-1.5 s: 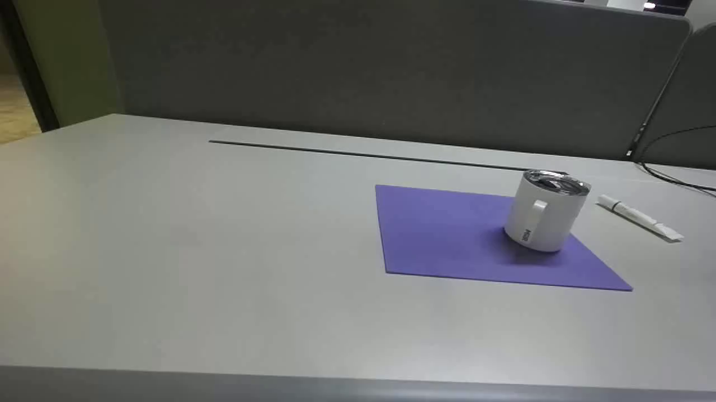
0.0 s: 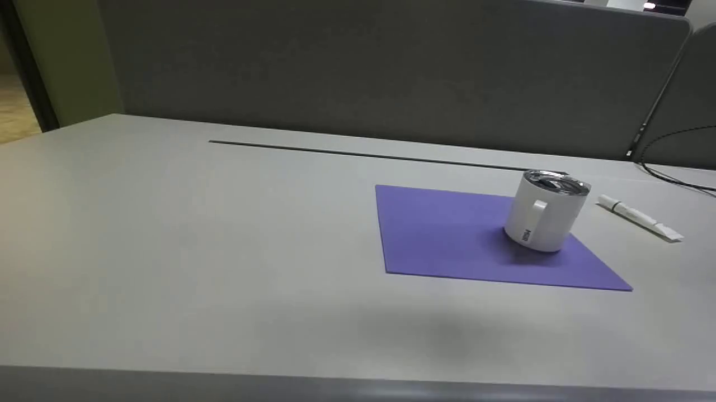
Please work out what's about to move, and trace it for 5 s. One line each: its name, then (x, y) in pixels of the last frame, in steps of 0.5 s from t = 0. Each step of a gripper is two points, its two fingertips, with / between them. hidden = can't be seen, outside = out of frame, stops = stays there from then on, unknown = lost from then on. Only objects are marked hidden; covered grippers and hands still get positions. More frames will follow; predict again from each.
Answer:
black robot gripper: outside (595, 79)/(610, 81) (594, 108)/(605, 111) (580, 127)/(590, 129) (566, 146)/(575, 148) (555, 158)/(564, 161) (546, 168)/(555, 170) (538, 177)/(546, 179) (536, 180)/(544, 182) (540, 182)/(549, 184) (541, 182)/(550, 184)

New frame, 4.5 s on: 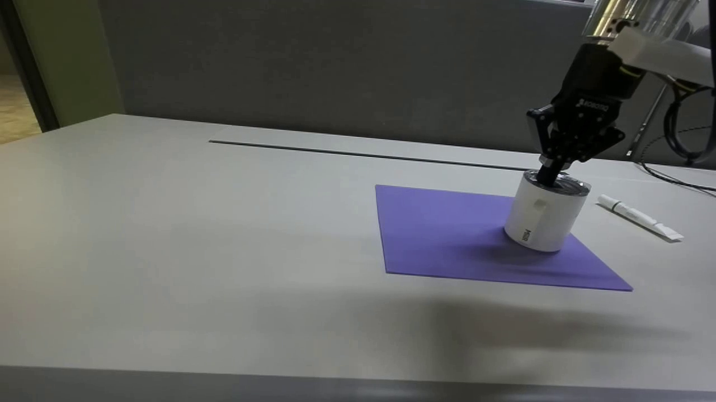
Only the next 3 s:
black robot gripper: (540, 182)/(549, 184) (541, 182)/(550, 184) (541, 182)/(550, 184) (540, 178)/(549, 181) (538, 175)/(547, 177) (540, 163)/(551, 166) (557, 121)/(578, 125)

